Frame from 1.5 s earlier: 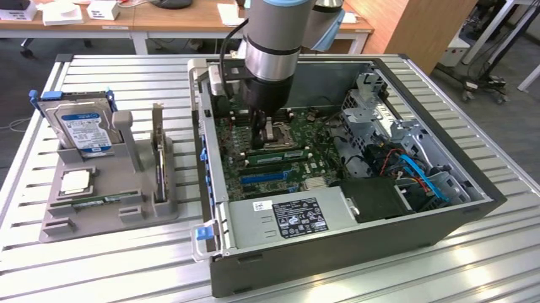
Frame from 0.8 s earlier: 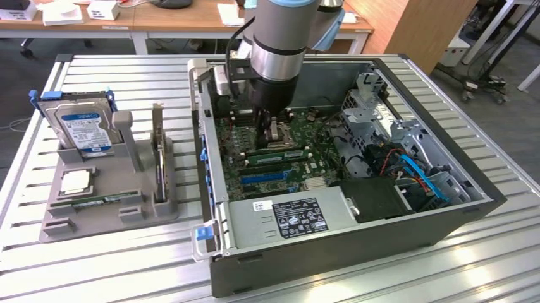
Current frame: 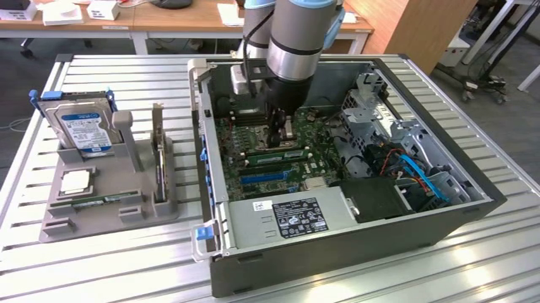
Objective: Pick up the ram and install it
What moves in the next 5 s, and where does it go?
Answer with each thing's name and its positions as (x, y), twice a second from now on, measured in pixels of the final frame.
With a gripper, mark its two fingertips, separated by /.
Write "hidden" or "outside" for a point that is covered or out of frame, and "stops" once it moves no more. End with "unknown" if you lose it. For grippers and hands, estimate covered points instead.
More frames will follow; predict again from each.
gripper: (272, 146)/(272, 146) (278, 145)/(278, 145) (283, 144)/(283, 144) (288, 144)/(288, 144) (288, 144)/(288, 144) (295, 143)/(295, 143) (300, 143)/(300, 143) (304, 142)/(304, 142) stops

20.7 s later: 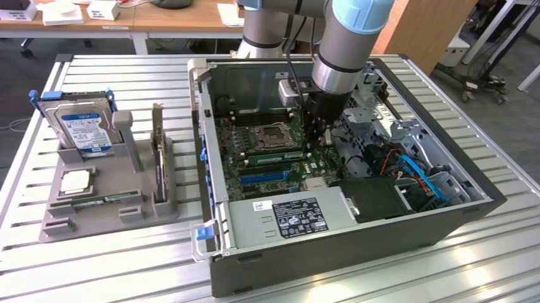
gripper: (306, 151)/(306, 151) (306, 151)/(306, 151) (306, 151)/(306, 151) (306, 152)/(306, 152) (306, 152)/(306, 152) (306, 151)/(306, 151) (307, 148)/(307, 148) (308, 145)/(308, 145) (310, 141)/(310, 141) stops

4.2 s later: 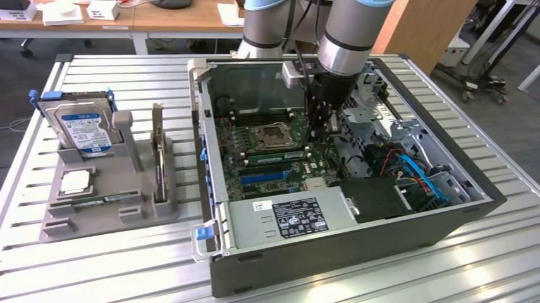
gripper: (310, 140)/(310, 140) (310, 139)/(310, 139) (305, 140)/(305, 140) (299, 141)/(299, 141) (292, 142)/(292, 142) (286, 142)/(286, 142) stops

